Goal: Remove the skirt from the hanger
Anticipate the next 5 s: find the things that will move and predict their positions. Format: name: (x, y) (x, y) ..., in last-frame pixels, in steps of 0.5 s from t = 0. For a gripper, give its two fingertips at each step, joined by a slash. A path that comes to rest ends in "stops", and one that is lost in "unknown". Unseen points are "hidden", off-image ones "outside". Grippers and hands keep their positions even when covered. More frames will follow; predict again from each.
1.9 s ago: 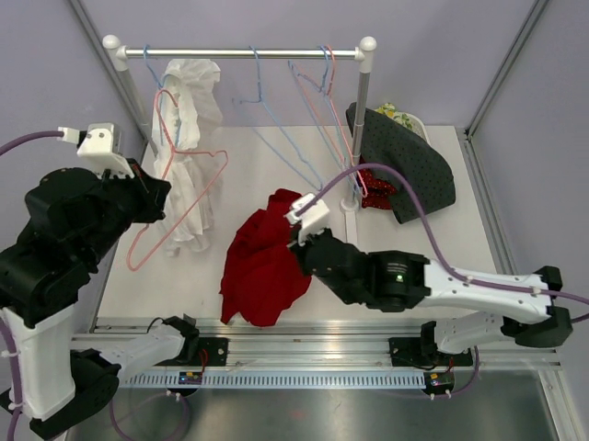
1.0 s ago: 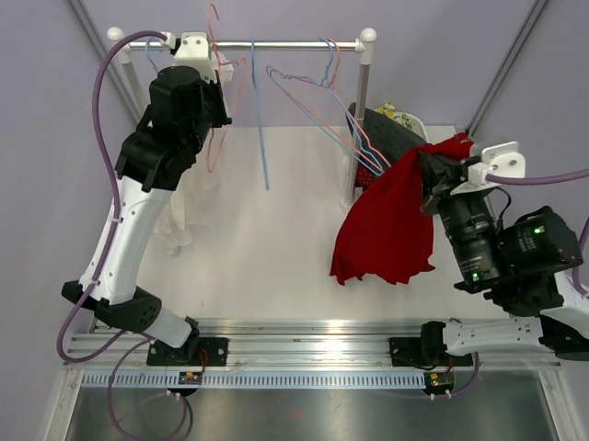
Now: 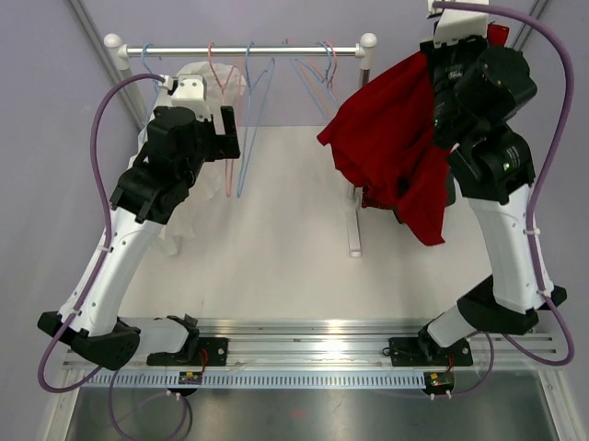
red skirt: (400, 138) (417, 124) (405, 142) (403, 137) stops
white skirt: (189, 154) (196, 150) (192, 154) (184, 150) (181, 153) (183, 152) (186, 153) (173, 161) (171, 172) (182, 173) (177, 174)
blue wire hanger: (168, 112) (170, 112) (168, 112) (168, 112) (168, 112) (167, 111) (157, 106) (148, 89) (159, 99) (165, 99) (164, 97)
robot's left gripper: (192, 133)/(233, 132) (181, 141)/(223, 140) (148, 128)/(194, 124) (106, 114)/(153, 103) (136, 137)/(173, 128) (155, 112)/(164, 110) (164, 109)/(164, 109) (141, 86)/(141, 86) (155, 90)/(155, 90) (165, 92)/(165, 92) (164, 90)/(164, 90)
robot's right gripper: (458, 30)/(458, 30) (442, 16)/(442, 16) (373, 121)/(402, 125) (397, 133)/(430, 136) (387, 144)/(418, 148) (386, 149)/(416, 153) (386, 149)/(417, 153) (377, 125)/(406, 116) (195, 207)/(216, 170) (162, 209)/(190, 178) (166, 215)/(166, 215)

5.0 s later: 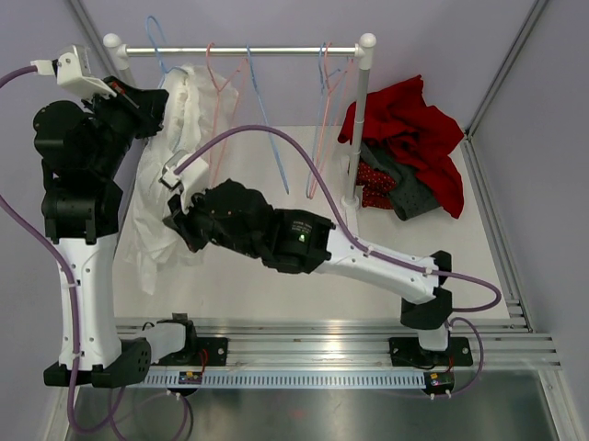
white skirt: (177, 175) (178, 181) (183, 188) (215, 188) (232, 183) (242, 182) (245, 182) (245, 182) (251, 219) (258, 268) (382, 236)
blue wire hanger: (164, 96) (158, 112) (156, 128) (174, 138) (176, 158) (156, 203) (147, 215) (144, 213) (146, 208) (149, 203) (152, 193)
robot's left gripper: (164, 90)/(164, 90) (150, 93)/(150, 93) (171, 122)/(171, 122) (169, 140)/(169, 140) (178, 119)/(178, 119) (157, 179)/(157, 179) (152, 192)/(152, 192) (136, 191)/(136, 191) (141, 187)/(141, 187) (145, 187)/(145, 187) (150, 174)/(150, 174)
robot's right gripper: (166, 221)/(166, 221) (166, 275)/(166, 275) (153, 274)/(153, 274) (174, 216)/(174, 216) (187, 262)/(202, 241) (217, 243)/(248, 212) (202, 247)/(227, 223) (226, 211)/(251, 195) (240, 227)/(241, 227) (252, 261)/(252, 261) (378, 119)/(378, 119)

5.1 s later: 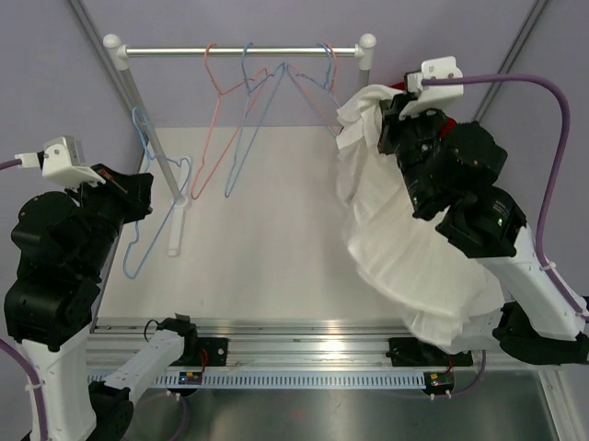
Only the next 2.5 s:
white skirt: (414, 225) (405, 131) (405, 143) stops
blue wire hanger: (153, 191) (157, 162) (167, 120) (182, 107) (188, 116) (190, 116)
robot's left gripper: (151, 173)/(151, 173) (153, 148)/(153, 148) (167, 87)/(167, 87) (183, 106)/(183, 106) (146, 170)/(186, 163) (161, 232)/(196, 225)
robot's right gripper: (387, 97)/(387, 97) (448, 32)/(448, 32) (392, 89)/(405, 90) (388, 134)/(418, 142) (405, 155)/(435, 161) (412, 215)/(436, 216)

